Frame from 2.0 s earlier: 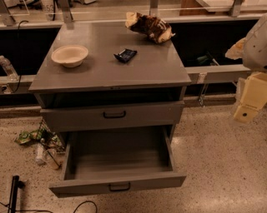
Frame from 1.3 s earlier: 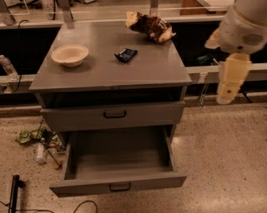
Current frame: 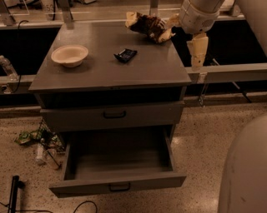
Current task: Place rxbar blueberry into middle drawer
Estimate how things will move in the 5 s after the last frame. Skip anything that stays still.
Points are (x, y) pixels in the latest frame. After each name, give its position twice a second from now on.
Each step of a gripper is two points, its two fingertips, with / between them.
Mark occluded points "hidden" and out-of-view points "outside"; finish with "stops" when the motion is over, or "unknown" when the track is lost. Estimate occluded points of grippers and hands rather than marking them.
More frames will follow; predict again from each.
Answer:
robot gripper with yellow fingers: (196, 69)/(166, 27) (191, 66)/(153, 29) (186, 62)/(141, 30) (180, 54)/(131, 27) (173, 46)/(121, 24) (163, 43)/(114, 23) (156, 42)/(108, 26) (145, 50)/(101, 34) (140, 55)/(98, 38) (140, 57)/(102, 43) (140, 59)/(107, 48)

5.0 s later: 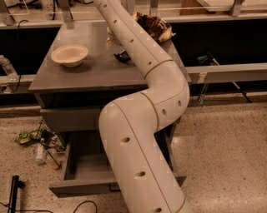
dark blue rxbar blueberry bar: (126, 56) (123, 56) (120, 56) (113, 47) (106, 37) (105, 37) (99, 43) (94, 51) (93, 52) (88, 65) (88, 82)
robot gripper with yellow fingers: (140, 59)/(107, 48) (126, 58)/(114, 53) (121, 58)/(111, 54) (117, 50)/(106, 45) (113, 43)/(101, 36) (111, 42)/(100, 35) (105, 50)/(95, 41) (98, 59)/(90, 47) (96, 62)/(89, 47) (88, 75)/(84, 60) (87, 93)/(84, 78)

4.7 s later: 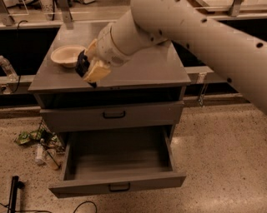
dark blue rxbar blueberry bar: (86, 69) (89, 88) (92, 108) (99, 123) (114, 131) (124, 137) (126, 141) (127, 146) (129, 148) (131, 149) (132, 154)
robot gripper with yellow fingers: (86, 80)/(82, 64) (88, 99)/(85, 84) (90, 118)/(88, 104) (97, 133)/(95, 119) (111, 140)/(110, 127) (121, 145)/(121, 133) (123, 149)/(123, 137) (125, 152)/(124, 141) (126, 155)/(126, 144) (127, 156)/(128, 144) (130, 159)/(134, 137)

